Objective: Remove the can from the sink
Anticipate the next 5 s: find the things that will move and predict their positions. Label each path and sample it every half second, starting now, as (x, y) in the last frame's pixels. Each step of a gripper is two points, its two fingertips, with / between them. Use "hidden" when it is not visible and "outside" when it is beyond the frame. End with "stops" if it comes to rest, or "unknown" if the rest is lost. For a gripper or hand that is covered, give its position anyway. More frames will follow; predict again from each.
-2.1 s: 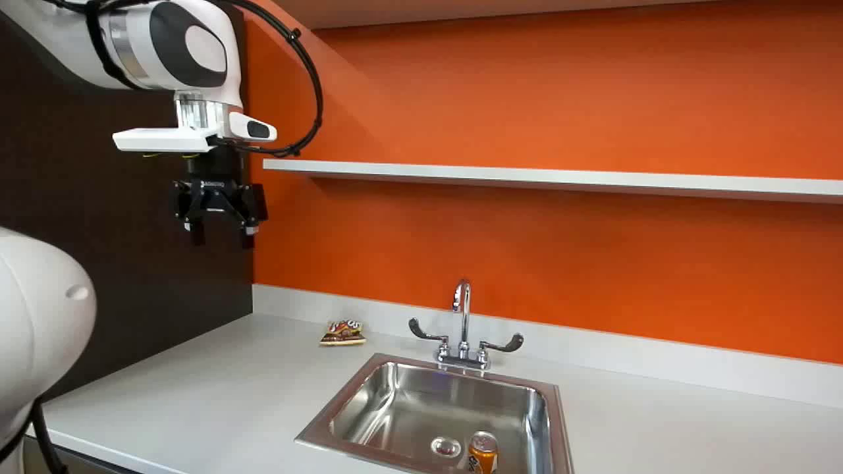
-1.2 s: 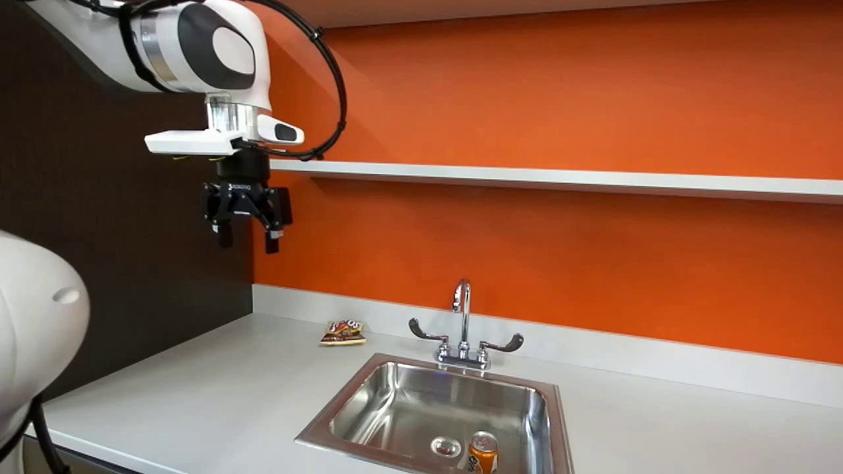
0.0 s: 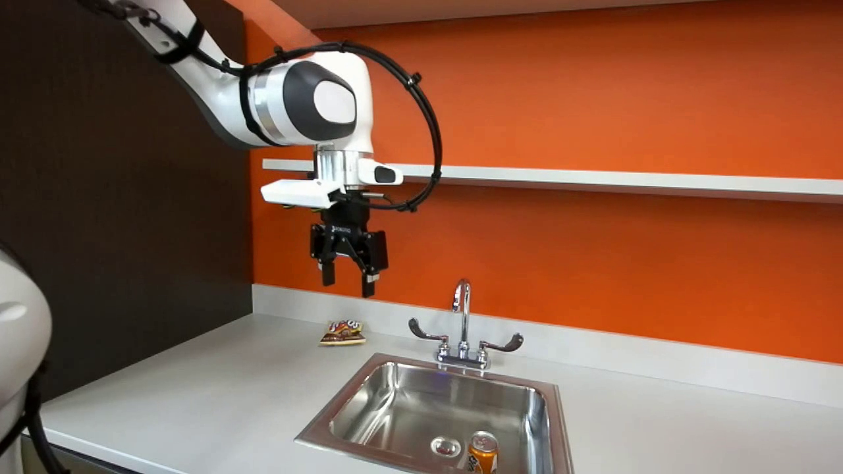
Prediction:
gripper: (369, 295)/(331, 285) (401, 318)/(364, 306) (430, 331)/(391, 320) (430, 330)/(391, 319) (436, 339)/(397, 327) (470, 381)/(430, 364) (492, 398)/(451, 381) (500, 417)/(459, 401) (505, 431)/(464, 414) (508, 444)/(468, 427) (507, 451)/(468, 433)

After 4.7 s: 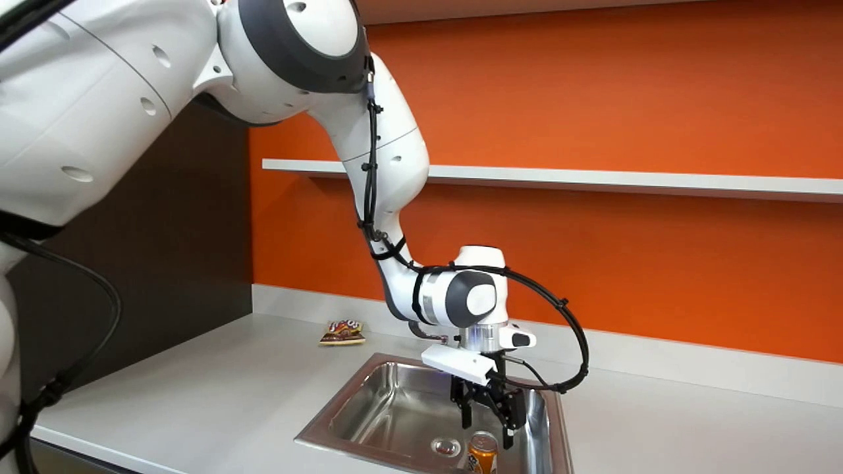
orange soda can: (482, 463) (482, 463) (482, 463) (481, 463) (481, 463) (482, 454) (483, 431) (465, 404) (434, 378) (395, 361) (357, 350)
gripper: (508, 447)/(468, 430) (506, 452)/(467, 434) (504, 457)/(466, 440) (504, 462)/(466, 445) (497, 463)/(471, 451) (498, 452)/(472, 441) (499, 429)/(474, 418) (481, 400)/(456, 391) (451, 372)/(425, 365) (411, 353)/(385, 350) (371, 339)/(345, 338)

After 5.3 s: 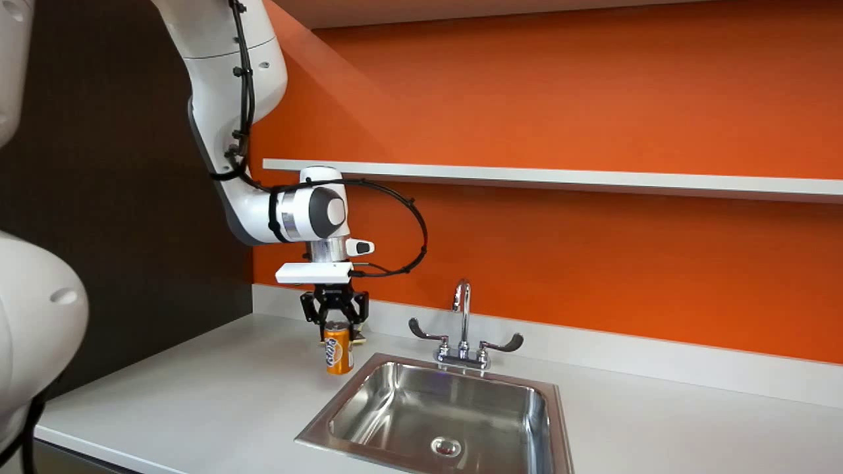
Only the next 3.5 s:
orange soda can: (339, 348) (323, 364) (313, 375) stops
gripper: (354, 339)/(328, 339) (338, 352)/(311, 353) (328, 364)/(301, 366) (332, 362)/(293, 364) (335, 351)/(295, 353) (335, 335)/(295, 336) (326, 332)/(286, 331) unknown

